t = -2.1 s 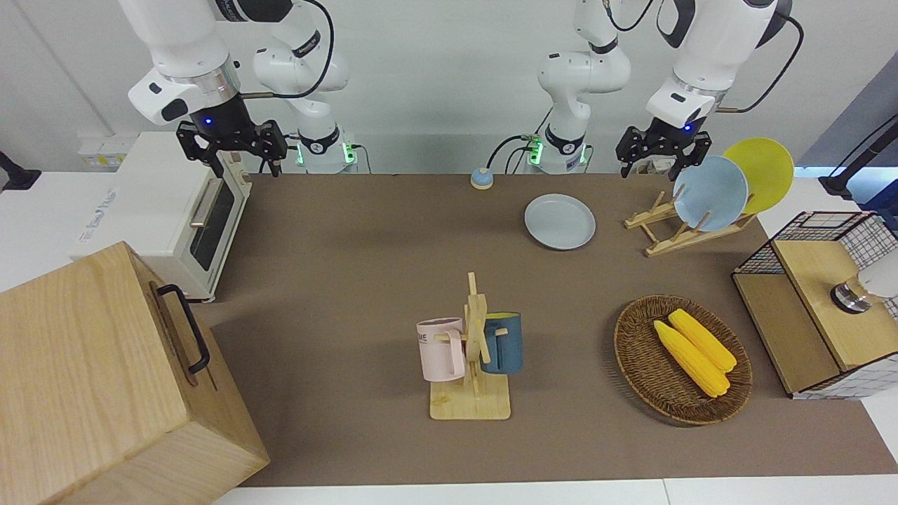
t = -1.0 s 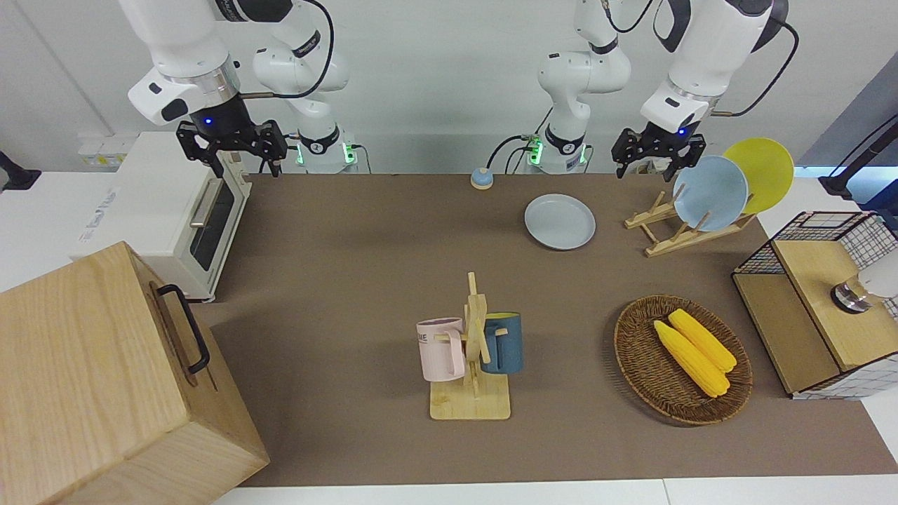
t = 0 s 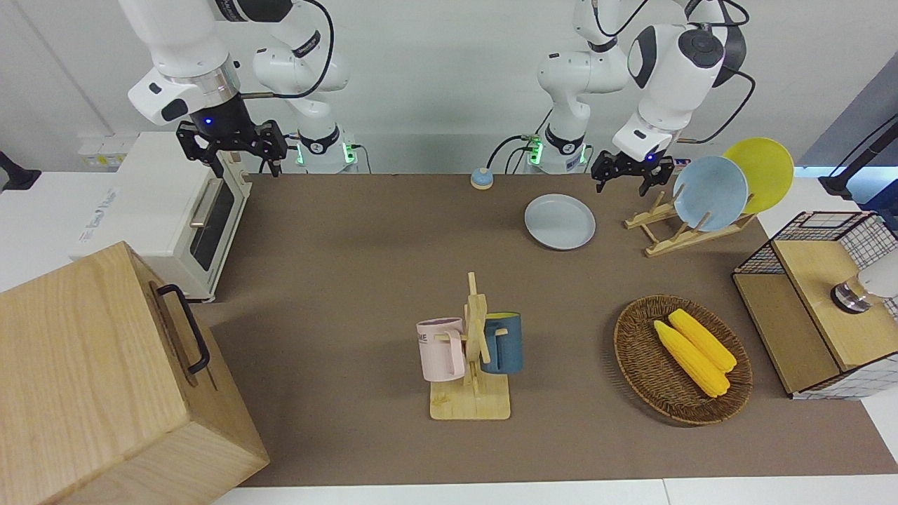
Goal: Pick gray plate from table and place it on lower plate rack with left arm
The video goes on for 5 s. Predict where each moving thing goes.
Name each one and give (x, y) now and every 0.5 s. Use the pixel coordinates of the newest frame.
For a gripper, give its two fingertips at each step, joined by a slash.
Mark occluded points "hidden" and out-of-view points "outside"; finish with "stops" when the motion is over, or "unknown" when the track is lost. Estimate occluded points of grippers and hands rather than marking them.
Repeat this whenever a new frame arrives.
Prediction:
robot's left gripper: (594, 195)/(633, 198) (584, 213)/(620, 216) (578, 221)/(613, 224) (575, 234)/(609, 237) (573, 240)/(606, 243) (572, 242)/(600, 245) (579, 244)/(587, 245) (582, 245)/(585, 245) (584, 244)/(585, 244) (589, 238)/(590, 238) (597, 222)/(597, 222)

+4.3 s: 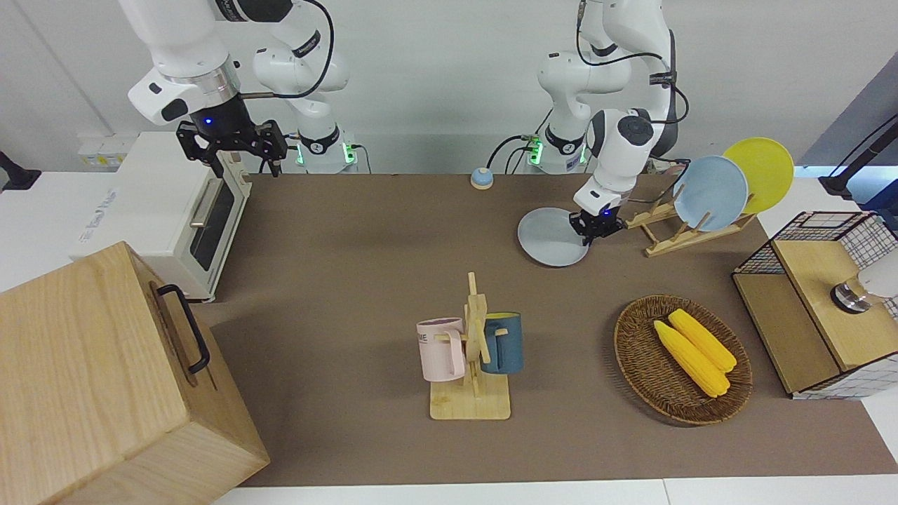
gray plate: (554, 237) (564, 219) (573, 202) (583, 184) (594, 169) (603, 168) (637, 168) (675, 172) (690, 177) (697, 197) (688, 202)
robot's left gripper: (586, 243)/(587, 244) (594, 229)/(594, 229) (600, 215)/(601, 215) (623, 183)/(624, 183) (637, 165)/(637, 165) (665, 161)/(666, 161) (701, 154)/(702, 154) (720, 148)/(720, 148) (729, 151)/(729, 151) (724, 162)/(724, 162) (709, 168)/(710, 168)

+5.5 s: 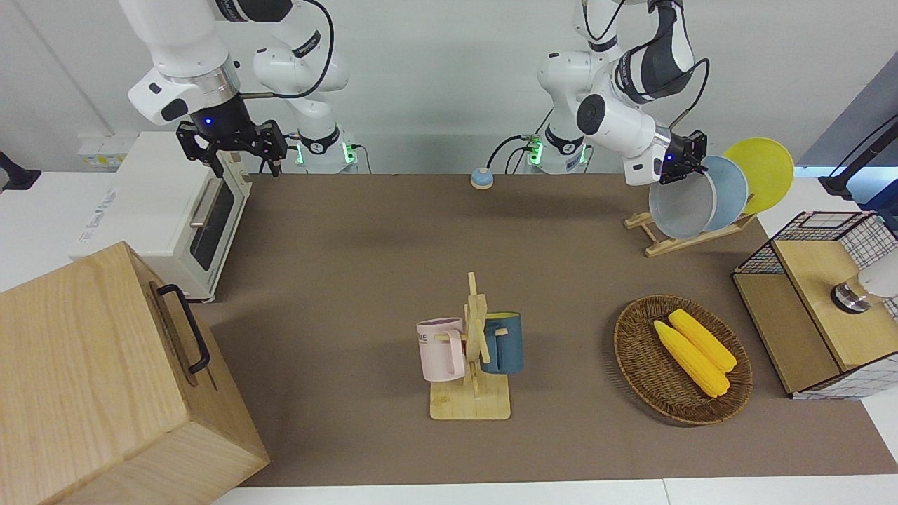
robot's left gripper: (699, 171)/(700, 171) (690, 173)/(690, 173) (685, 175)/(685, 174) (681, 180)/(687, 173) (668, 190)/(693, 161) (659, 196)/(687, 165) (633, 190)/(670, 165) (595, 185)/(637, 171) (591, 184)/(637, 184) (602, 185)/(647, 183) (618, 190)/(663, 185)

